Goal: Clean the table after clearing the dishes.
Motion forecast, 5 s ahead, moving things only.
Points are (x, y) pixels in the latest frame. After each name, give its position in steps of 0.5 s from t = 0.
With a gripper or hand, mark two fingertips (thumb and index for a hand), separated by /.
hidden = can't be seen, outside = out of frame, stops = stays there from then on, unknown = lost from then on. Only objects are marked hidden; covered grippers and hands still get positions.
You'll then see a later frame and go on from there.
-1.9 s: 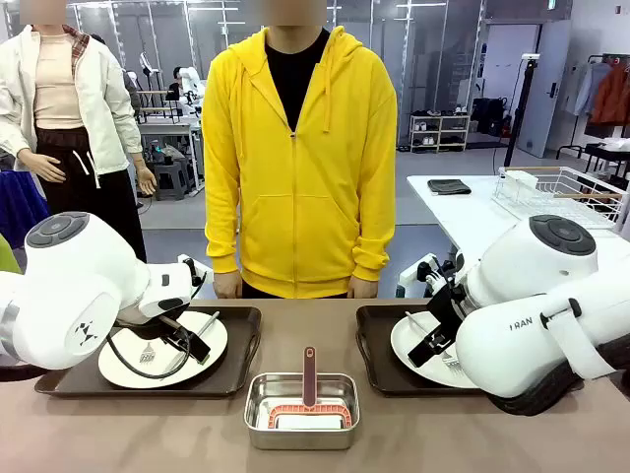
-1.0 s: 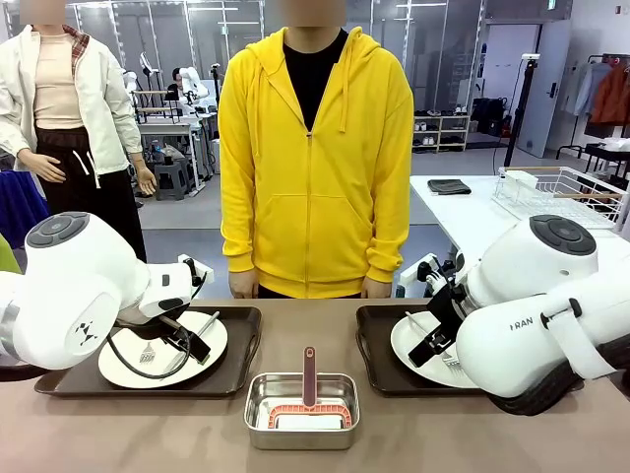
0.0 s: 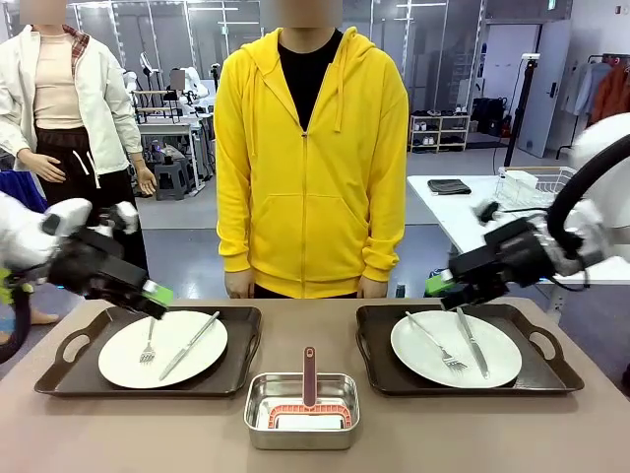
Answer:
dark brown tray: (151, 352) (151, 352) (151, 352) (151, 352) (151, 352) (151, 351) (167, 335) (240, 282) (370, 236) (416, 222) (442, 215)
white plate: (162, 349) (162, 349) (162, 349) (162, 349) (162, 349) (163, 348) (177, 333) (245, 278) (366, 232) (411, 218) (437, 213)
silver fork: (150, 336) (150, 336) (150, 336) (150, 336) (150, 336) (150, 335) (163, 322) (231, 271) (364, 227) (411, 214) (436, 209)
silver table knife: (189, 346) (189, 346) (189, 346) (189, 346) (189, 346) (189, 345) (201, 330) (259, 276) (356, 232) (398, 219) (427, 212)
hand on the left: (252, 297)/(245, 306) (252, 297)/(245, 306) (253, 297)/(246, 306) (247, 298)/(240, 307) (218, 294)/(210, 303) (121, 287)/(104, 295) (100, 308)/(88, 321) (173, 264)/(166, 278) (326, 226)/(325, 245) (389, 217)/(390, 235) (430, 215)/(433, 230)
hand on the right: (358, 297)/(366, 306) (358, 297)/(366, 306) (359, 297)/(367, 306) (356, 296)/(364, 306) (340, 296)/(347, 307) (281, 297)/(286, 315) (260, 291)/(268, 320) (313, 242)/(313, 271) (389, 199)/(389, 218) (414, 188)/(415, 203) (425, 186)/(428, 198)
robot's left gripper: (178, 312)/(169, 319) (43, 288)/(59, 320) outside outside outside outside outside outside outside (106, 201)/(106, 213) (219, 254)/(220, 240)
robot's right gripper: (438, 307)/(422, 293) (545, 319)/(543, 281) outside outside stops

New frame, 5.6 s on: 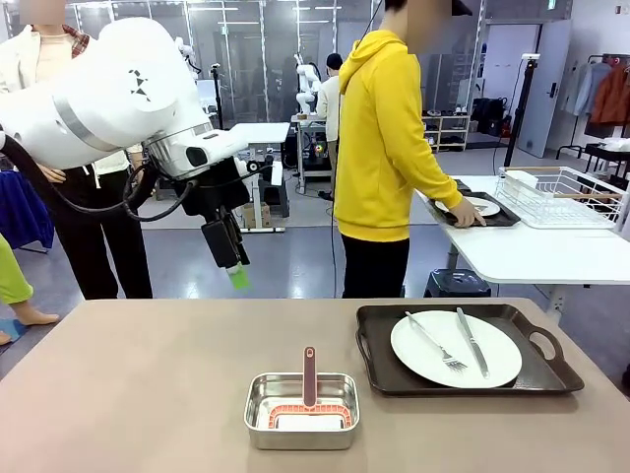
silver fork: (467, 202) (468, 202) (468, 202) (467, 202) (474, 142) (468, 143) (461, 148) (457, 140) (513, 162) (523, 177) (523, 179)
pink lint roller: (309, 399) (309, 399) (309, 399) (309, 399) (309, 399) (309, 399) (309, 398) (310, 395) (281, 352) (226, 342) (205, 340)
dark gray cloth: (449, 186) (449, 186) (445, 186) (440, 183) (470, 139) (469, 149) (467, 147) (459, 139) (442, 150) hidden hidden
hand on the left: (478, 214)/(484, 225) (474, 208)/(471, 220) (472, 204)/(467, 212) (475, 200)/(467, 206) (479, 147)/(476, 156) (470, 146)/(467, 155) (466, 150)/(462, 157) (461, 144)/(463, 151) (520, 154)/(517, 165) (495, 184)/(489, 194) (479, 200)/(472, 208)
hand on the right: (439, 183)/(443, 192) (450, 175)/(452, 183) (436, 181)/(442, 188) outside (453, 136)/(462, 141) (454, 140)/(465, 148) (457, 144)/(471, 152) (453, 134)/(466, 137) outside outside outside
robot's left gripper: (243, 287)/(246, 265) (255, 299)/(259, 279) (292, 311)/(296, 302) (301, 330)/(303, 328) (308, 353)/(308, 353) (312, 367)/(312, 368) (314, 372)/(313, 373) (314, 371)/(314, 372) (293, 321)/(290, 322) (210, 299)/(204, 303) (173, 317)/(167, 324)

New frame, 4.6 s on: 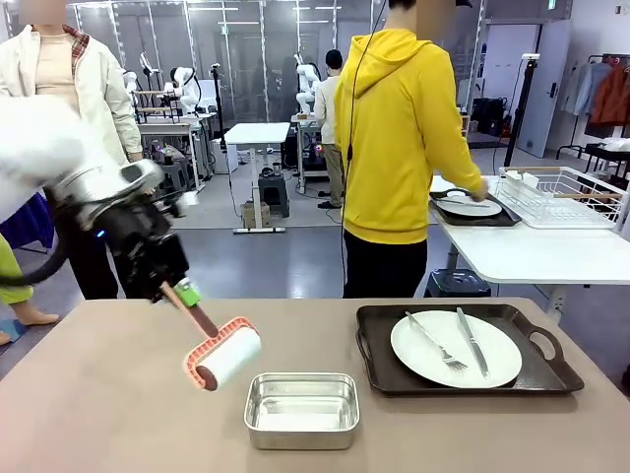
white plate: (469, 206) (469, 206) (469, 206) (469, 206) (469, 206) (469, 206) (469, 206) (469, 206) (469, 206) (468, 203) (453, 188)
silver table knife: (464, 204) (469, 207) (459, 181) (459, 157) (457, 161) (451, 158) (512, 159) (513, 167) (514, 176) stops
pink lint roller: (214, 341) (203, 339) (199, 338) (201, 347) (202, 363) (160, 362) (63, 365) (42, 333) (20, 301) (16, 299) (22, 295)
dark gray cloth: hidden hidden hidden (467, 164) (462, 165) (458, 157) hidden hidden (453, 164) (451, 162) (461, 161)
hand on the left: (486, 191)/(479, 200) (477, 203)/(470, 210) (473, 181)/(468, 189) (469, 156)/(467, 166) (460, 160)/(456, 170) (454, 163)/(451, 172) (518, 144)/(514, 155) (501, 170)/(497, 181) (485, 196)/(481, 207) (481, 202)/(476, 213) (474, 182)/(468, 191)
robot's left gripper: (195, 305)/(189, 310) (174, 316)/(167, 323) (174, 318)/(168, 325) (180, 329)/(173, 336) (180, 345)/(173, 350) (134, 345)/(128, 351) (45, 347)/(38, 352) (9, 333)/(1, 337) outside outside outside

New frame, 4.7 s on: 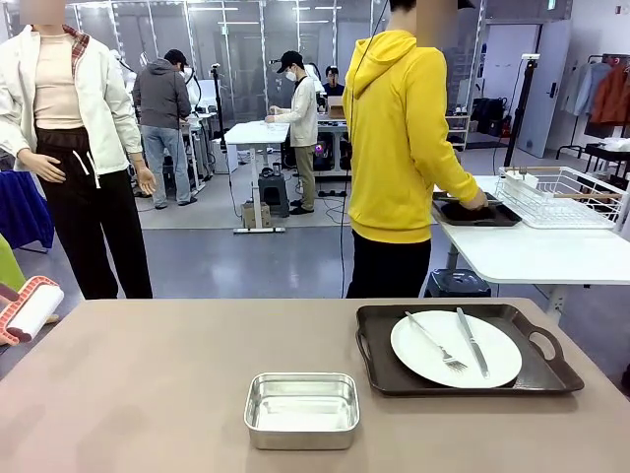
white plate: (468, 200) (443, 180) (451, 176) (459, 172) (466, 173) (505, 156) (563, 150) (569, 177) (579, 178) stops
pink lint roller: (18, 303) (26, 290) (144, 310) (263, 330) (290, 351) (302, 371) (300, 378) (296, 373) (295, 381) (295, 387) (295, 393)
dark gray cloth: (450, 161) (469, 162) (468, 163) (467, 165) (472, 165) (465, 151) (451, 169) hidden (444, 176) (446, 179) (448, 182)
hand on the left: (484, 199)/(478, 208) (467, 171)/(461, 180) (466, 169)/(461, 178) (465, 167)/(461, 176) (467, 169)/(460, 179) (504, 161)/(506, 168) (568, 136)/(574, 147) (583, 151)/(591, 161) (584, 163)/(581, 176) (527, 189)/(521, 200) (471, 214)/(461, 224)
robot's left gripper: outside outside (156, 193)/(154, 190) (262, 292)/(267, 285) (293, 321)/(296, 313) (307, 341)/(307, 333) (302, 354)/(303, 330) (299, 345)/(301, 321) (298, 345)/(301, 317) stops

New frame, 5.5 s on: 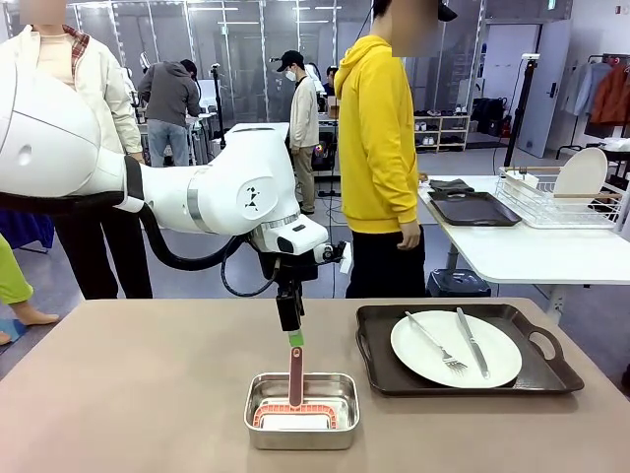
dark brown tray: (468, 350) (468, 350) (468, 350) (468, 350) (468, 350) (468, 350) (468, 350) (468, 350) (427, 331) (415, 296) (411, 257)
white plate: (456, 349) (456, 349) (456, 349) (456, 349) (456, 349) (456, 349) (456, 349) (456, 349) (421, 329) (412, 293) (411, 254)
silver fork: (436, 343) (436, 343) (436, 343) (436, 343) (436, 343) (436, 343) (436, 343) (436, 343) (404, 325) (396, 291) (397, 254)
silver table knife: (472, 342) (472, 342) (472, 342) (472, 342) (472, 342) (472, 342) (472, 342) (472, 342) (436, 321) (422, 286) (415, 249)
hand on the left: (414, 240)/(401, 248) (389, 246)/(377, 254) (363, 251)/(354, 260) (340, 261)/(332, 270) (318, 275)/(310, 284) (297, 288)/(289, 298) (324, 285)/(320, 294) (361, 309)/(351, 331) (343, 305)/(331, 331) (352, 278)/(346, 302) (371, 247)/(373, 270)
hand on the right: (422, 176)/(427, 180) (411, 199)/(416, 205) (400, 222)/(404, 229) (398, 243)/(402, 251) (401, 264)/(406, 273) (404, 284)/(411, 295) (466, 284)/(471, 295) (526, 312)/(535, 334) (492, 291)/(498, 314) (459, 253)/(461, 274) (431, 215)/(430, 233)
robot's left gripper: (298, 344)/(301, 315) (248, 288)/(244, 287) (69, 290)/(71, 319) outside outside stops
robot's right gripper: outside outside outside outside outside outside outside outside outside outside (604, 277)/(593, 238)

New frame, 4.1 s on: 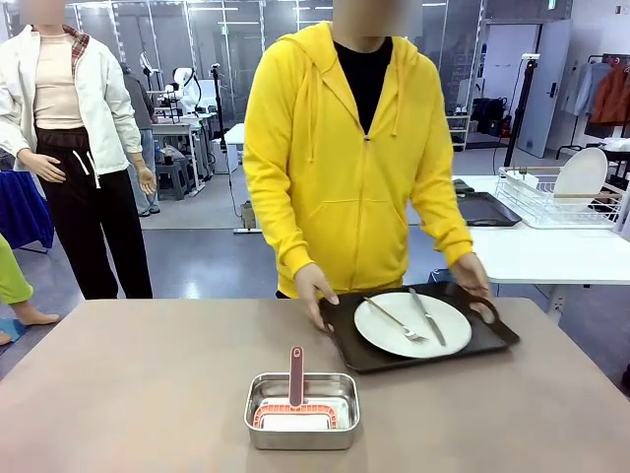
dark brown tray: (417, 326) (414, 288) (411, 250) (433, 214) (465, 195) (472, 205) (474, 205) hidden hidden hidden hidden
white plate: (412, 324) (412, 285) (411, 246) (436, 209) (459, 193) (471, 205) (472, 205) hidden hidden hidden hidden
silver fork: (396, 320) (397, 283) (397, 246) (428, 210) (454, 194) (468, 206) (469, 206) hidden hidden (477, 151) (472, 153)
silver table knife: (427, 316) (420, 279) (413, 242) (433, 206) (456, 190) (470, 202) (471, 202) hidden hidden hidden hidden
dark gray cloth: (450, 185) (450, 185) (450, 185) hidden hidden (450, 185) (450, 185) hidden hidden (481, 155) (479, 158)
hand on the left: (337, 303)/(325, 328) (356, 272)/(351, 296) (374, 241)/(378, 263) (418, 217)/(418, 231) (466, 201)/(469, 212) (479, 210)/(483, 220) (467, 211)/(464, 223) outside outside (478, 154)/(475, 164) (474, 155)/(471, 165)
hand on the right: (481, 284)/(486, 306) (453, 246)/(455, 266) (426, 207)/(424, 225) outside outside outside outside outside outside (463, 139)/(474, 144) (468, 145)/(479, 149)
robot's right gripper: outside outside (555, 266)/(539, 232) (337, 294)/(307, 290) (305, 315)/(284, 333) (303, 310)/(281, 326) (297, 315)/(301, 328) (303, 329)/(303, 335) (305, 347)/(302, 351) (301, 363)/(297, 366) (299, 369)/(295, 370)

